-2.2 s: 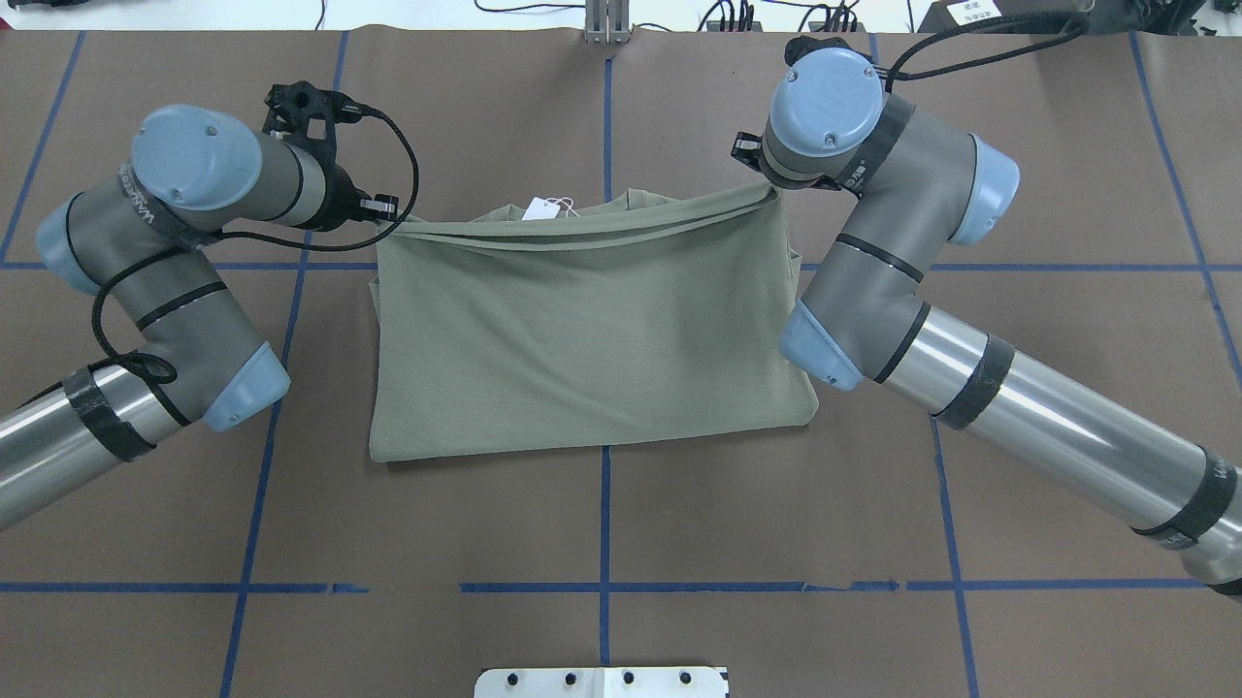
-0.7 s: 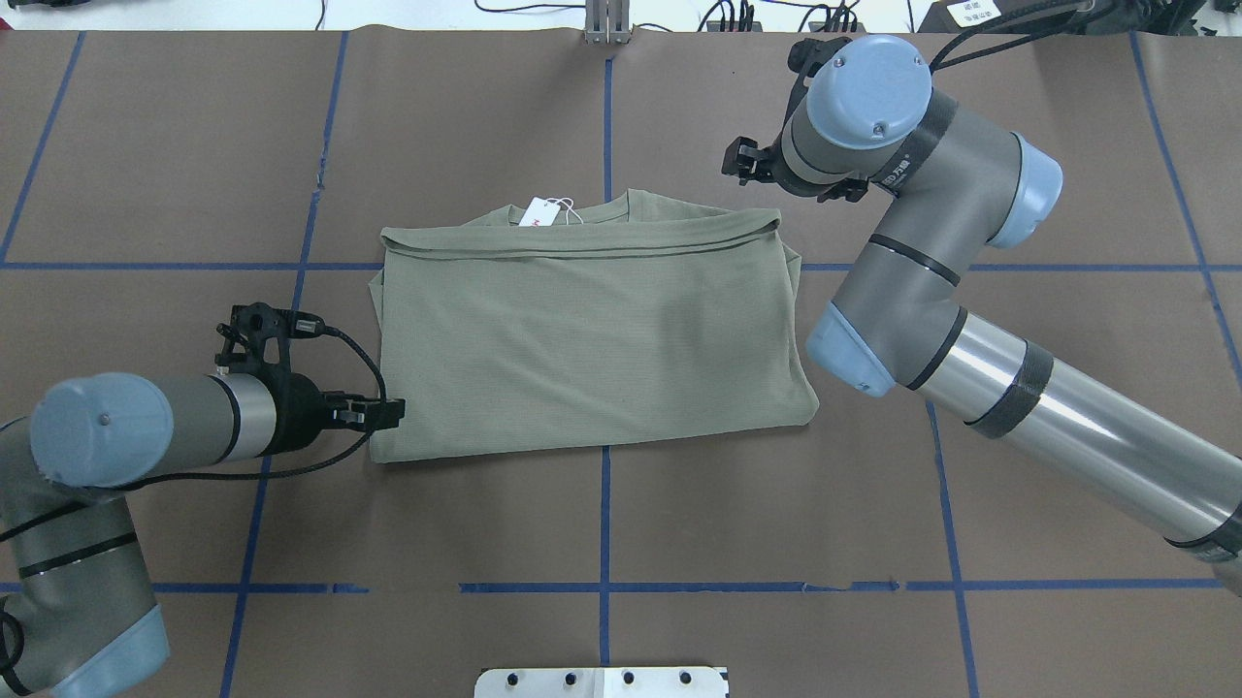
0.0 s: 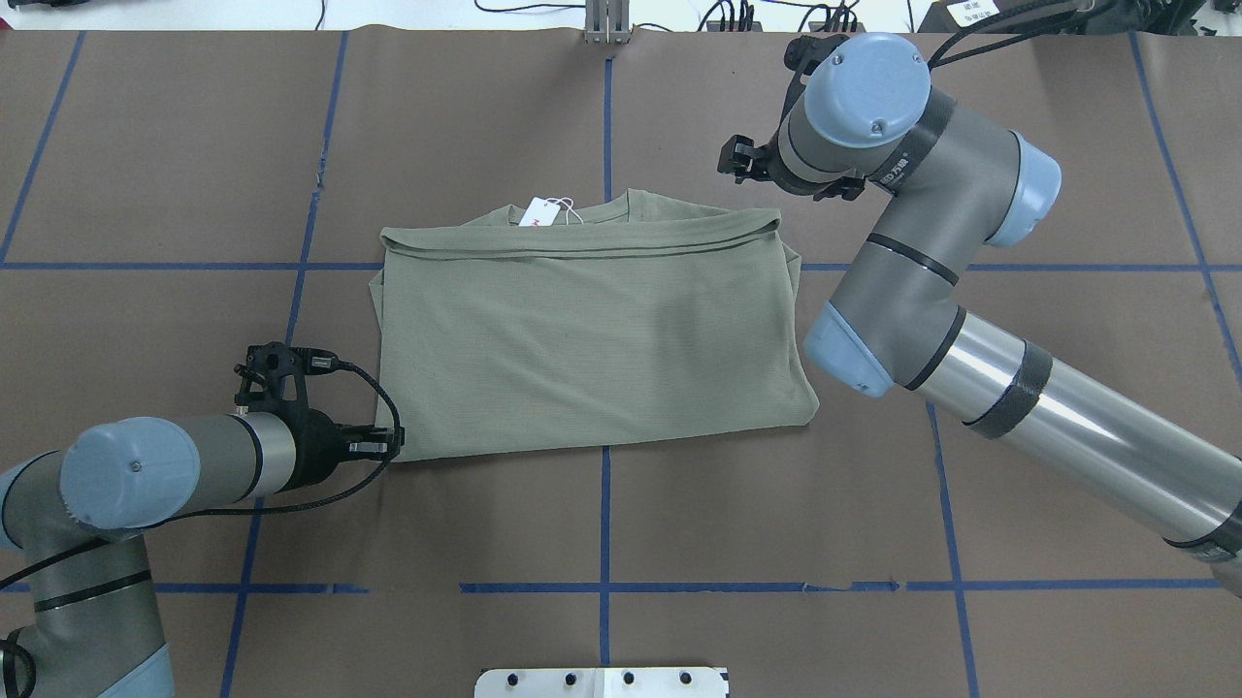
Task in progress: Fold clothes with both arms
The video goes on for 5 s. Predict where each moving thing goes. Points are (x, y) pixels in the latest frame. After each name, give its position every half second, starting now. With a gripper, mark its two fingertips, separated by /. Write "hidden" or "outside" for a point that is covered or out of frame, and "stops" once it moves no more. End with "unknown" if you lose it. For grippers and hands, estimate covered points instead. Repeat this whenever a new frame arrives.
olive green shirt: (592, 330) (574, 325) (549, 316) (500, 271) (485, 246) (481, 242) (481, 242) (481, 242) (481, 242) (486, 245) (543, 308)
robot's left gripper: (376, 432)/(407, 435) (379, 433)/(380, 433) (294, 310)/(296, 311) (303, 139)/(305, 140) (331, 74)/(333, 75) (314, 85)/(359, 102) (291, 100)/(354, 125) (292, 108)/(354, 132) (293, 110)/(354, 135) (293, 111)/(355, 136) (303, 123)/(365, 144)
robot's right gripper: (742, 176)/(813, 192) (743, 177)/(814, 192) (742, 176)/(813, 192) (739, 177)/(811, 193) (730, 181)/(802, 197) (668, 194)/(737, 213) (599, 239)/(655, 260) (598, 298)/(648, 314) (607, 306)/(645, 318) (629, 313)/(632, 314) (678, 398)/(681, 399)

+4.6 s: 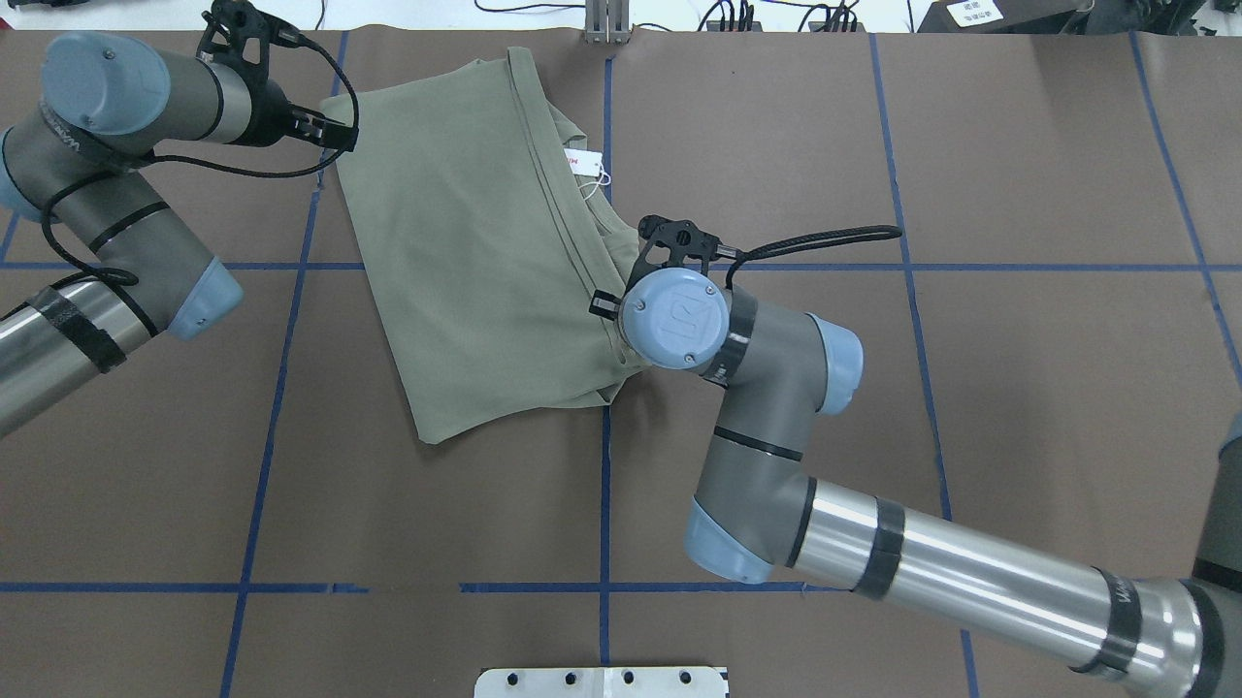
olive green shirt: (487, 246) (550, 317) (569, 345) (569, 345) (569, 345) (569, 345) (569, 345) (569, 345) (583, 351) stops
robot's left gripper: (294, 112)/(356, 136) (306, 126)/(368, 147) (316, 133)/(376, 154) (315, 136)/(376, 157) (311, 140)/(372, 161) (307, 145)/(368, 166) stops
robot's right gripper: (637, 320)/(640, 321) (684, 423)/(686, 424) (674, 460)/(700, 466) (648, 474)/(723, 472) (657, 497)/(724, 479) (651, 496)/(703, 479) (659, 495)/(688, 486) (674, 488)/(676, 488) (727, 484)/(729, 484) (725, 504)/(753, 505) (686, 433)/(764, 429)

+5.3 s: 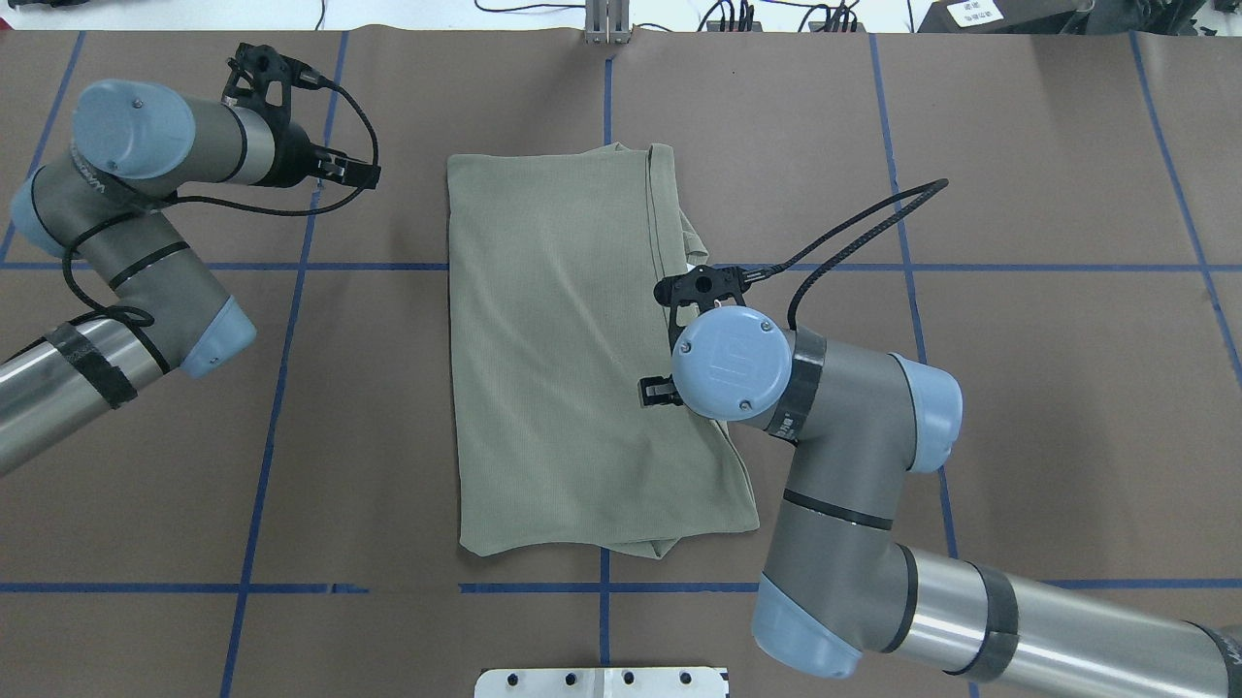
robot's left gripper: (318, 153)/(378, 174) (322, 158)/(381, 180) (322, 159)/(381, 181) (325, 162)/(384, 184) (329, 166)/(387, 188) (329, 167)/(387, 189) (324, 170)/(382, 192) (322, 171)/(380, 193) (322, 172)/(380, 194) (328, 171)/(387, 192) (371, 232)/(429, 238)
robot's right gripper: (672, 395)/(746, 383) (680, 394)/(751, 380) (691, 400)/(760, 385) (730, 375)/(799, 358) (782, 351)/(851, 334) (703, 294)/(775, 281) (658, 275)/(726, 265) (666, 282)/(732, 272) (706, 265)/(772, 255) (789, 227)/(857, 215) (768, 235)/(841, 233)

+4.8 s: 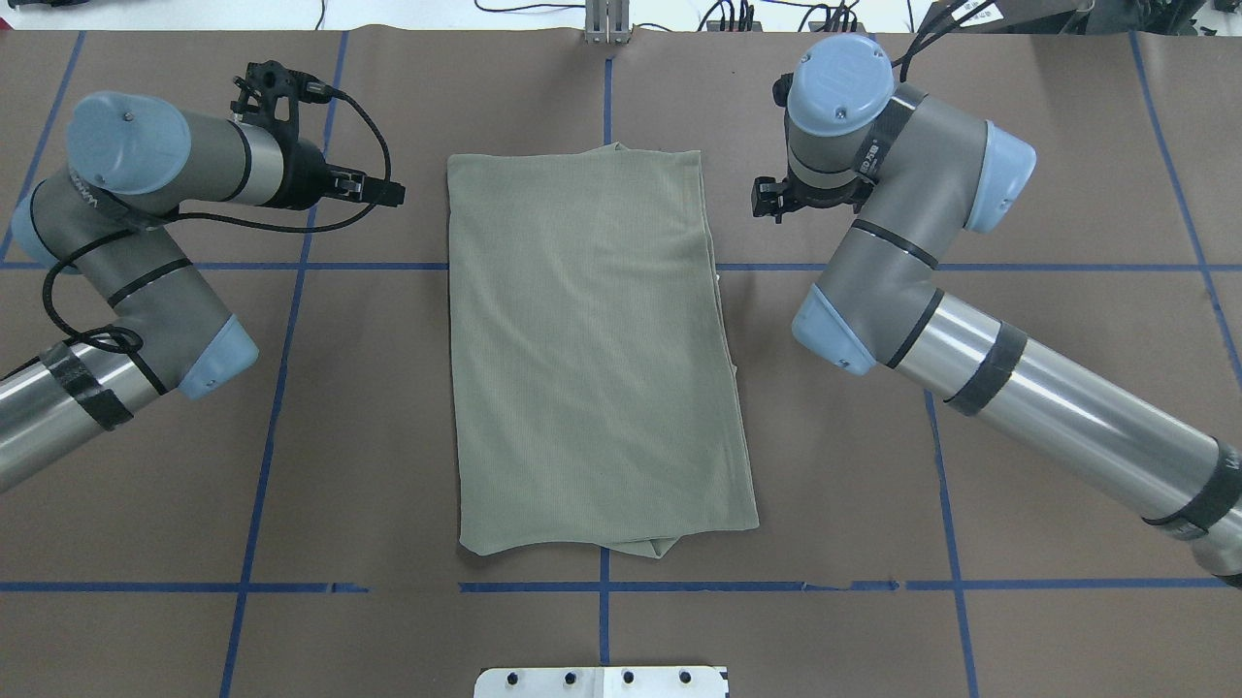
robot's left gripper: (346, 185)/(404, 199) (389, 298)/(447, 296) (396, 454)/(455, 442) (433, 522)/(486, 501) (453, 526)/(506, 503) (456, 528)/(508, 503) (461, 532)/(513, 507) (477, 529)/(511, 514) (493, 520)/(495, 519) stops
robot's right gripper: (780, 218)/(851, 209) (749, 267)/(820, 277) (741, 364)/(808, 390) (731, 391)/(797, 419) (728, 392)/(794, 420) (726, 392)/(793, 419) (726, 391)/(792, 419) (726, 393)/(792, 421) (715, 399)/(779, 432) (672, 436)/(734, 481) (666, 457)/(726, 500)

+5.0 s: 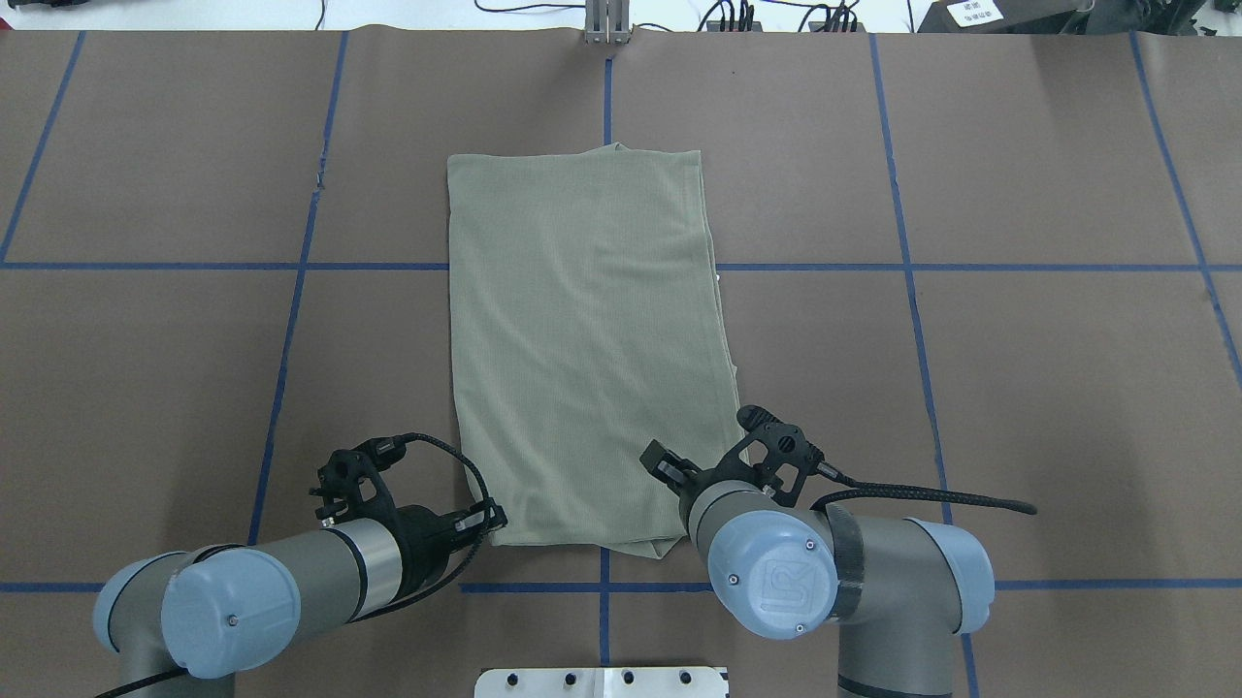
olive green shirt: (592, 355) (592, 355) (592, 355) (591, 357) (591, 359) (590, 362) (590, 407) (586, 399) (583, 369) (582, 360) (582, 355)
robot's left gripper: (502, 515)/(504, 514) (504, 514)/(506, 513) (503, 514)/(505, 513) (502, 514)/(504, 513) (502, 515)/(504, 514) (500, 515)/(502, 514) (456, 546)/(459, 545) (476, 487)/(479, 487) (456, 346)/(458, 345) (474, 299)/(477, 298) (471, 283)/(473, 283)
robot's right gripper: (666, 458)/(726, 501) (665, 469)/(726, 511) (666, 467)/(723, 505) (667, 467)/(718, 500) (672, 474)/(690, 486) (674, 470)/(678, 473) (702, 499)/(706, 502) (686, 453)/(691, 456) (667, 350)/(671, 353) (648, 296)/(652, 299) (652, 269)/(655, 272)

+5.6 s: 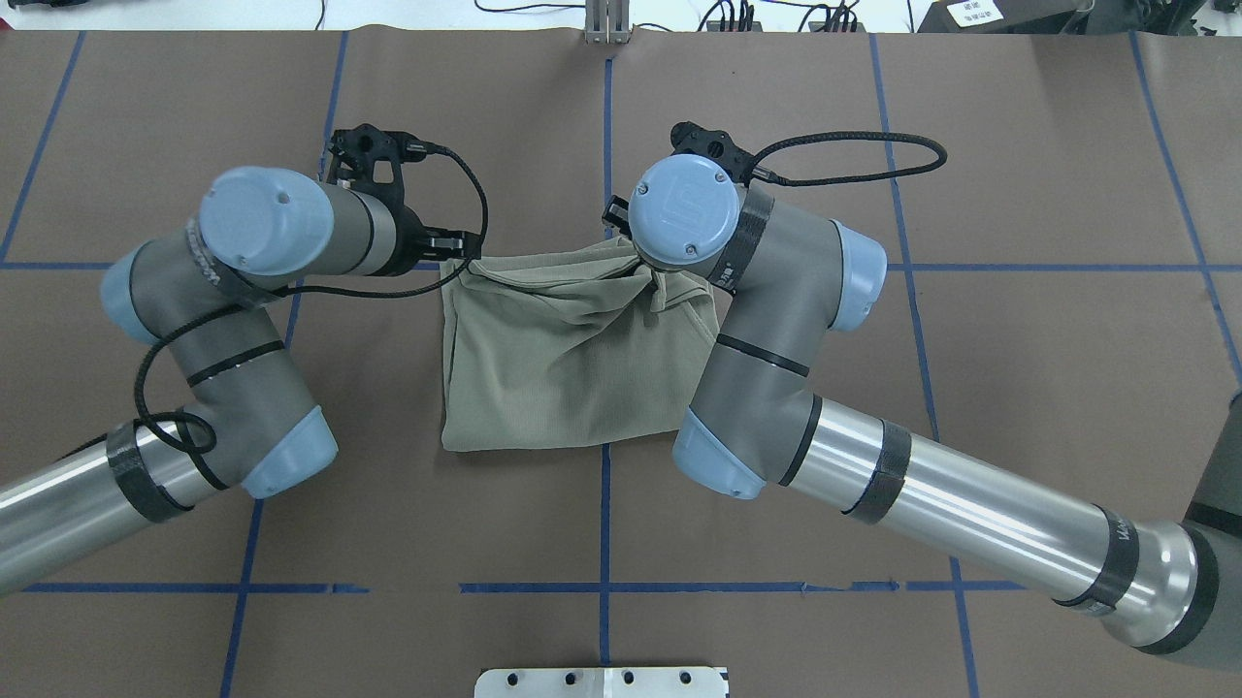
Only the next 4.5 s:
robot's left gripper: (422, 247)/(470, 250) (385, 226)/(452, 237) stops
robot's right gripper: (637, 234)/(689, 262) (594, 291)/(660, 319) (589, 338)/(657, 356) (611, 271)/(676, 285) (697, 192)/(761, 199) (660, 196)/(727, 203) (638, 266)/(706, 270) (627, 303)/(695, 300) (665, 287)/(730, 274) (752, 196)/(817, 178)

